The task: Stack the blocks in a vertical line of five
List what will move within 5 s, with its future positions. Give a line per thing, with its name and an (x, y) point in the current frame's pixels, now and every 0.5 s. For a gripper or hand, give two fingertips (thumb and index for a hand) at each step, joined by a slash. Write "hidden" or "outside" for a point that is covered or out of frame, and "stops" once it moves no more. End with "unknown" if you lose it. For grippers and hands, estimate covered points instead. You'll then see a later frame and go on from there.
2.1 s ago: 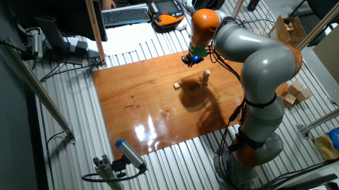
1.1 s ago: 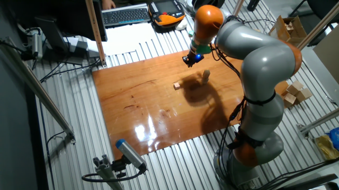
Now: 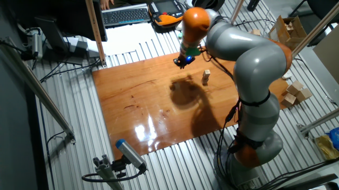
gripper: (181, 68)/(181, 68) (177, 69)/(177, 69) (175, 74)/(175, 74) (175, 79)/(175, 79) (176, 81)/(176, 81) (176, 82)/(176, 82) (177, 83)/(177, 83) (176, 83)/(177, 83) (175, 83)/(178, 83) stops

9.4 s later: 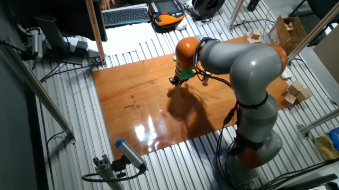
small wooden cube: (178, 84) (180, 82) (182, 79) (185, 76) (188, 72) (190, 72) (193, 71) (196, 71) (198, 71) (199, 71) (201, 71)
gripper: (177, 84)/(179, 84) (178, 82)/(179, 81) (180, 79)/(182, 79) (184, 75)/(186, 75) (187, 72)/(189, 71) (189, 71)/(191, 71) (193, 70)/(195, 70) (195, 71)/(197, 70) (197, 70)/(199, 69) (198, 70)/(199, 70) (200, 71)/(202, 71)

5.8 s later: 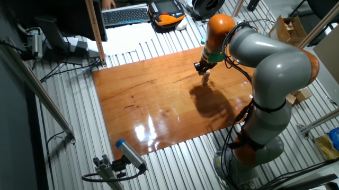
small wooden cube: (201, 72) (201, 72) (202, 72) (206, 72) (208, 71) stops
gripper: (200, 72)/(202, 72) (200, 72)/(202, 72) (200, 72)/(202, 72) (204, 72)/(206, 72) (206, 71)/(208, 71) stops

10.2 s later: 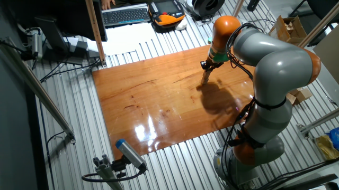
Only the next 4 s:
human hand: (115, 5)/(110, 9) (115, 5)/(110, 9) (115, 5)/(110, 9) (115, 5)/(110, 9) (115, 5)/(110, 9) (115, 5)/(110, 9) outside outside (124, 12)/(129, 12)
gripper: (206, 70)/(208, 70) (206, 70)/(208, 70) (205, 70)/(210, 70) (205, 69)/(210, 69) (205, 68)/(210, 67) (205, 67)/(205, 67) (203, 67)/(203, 67) (200, 68)/(200, 68) (200, 68)/(200, 68)

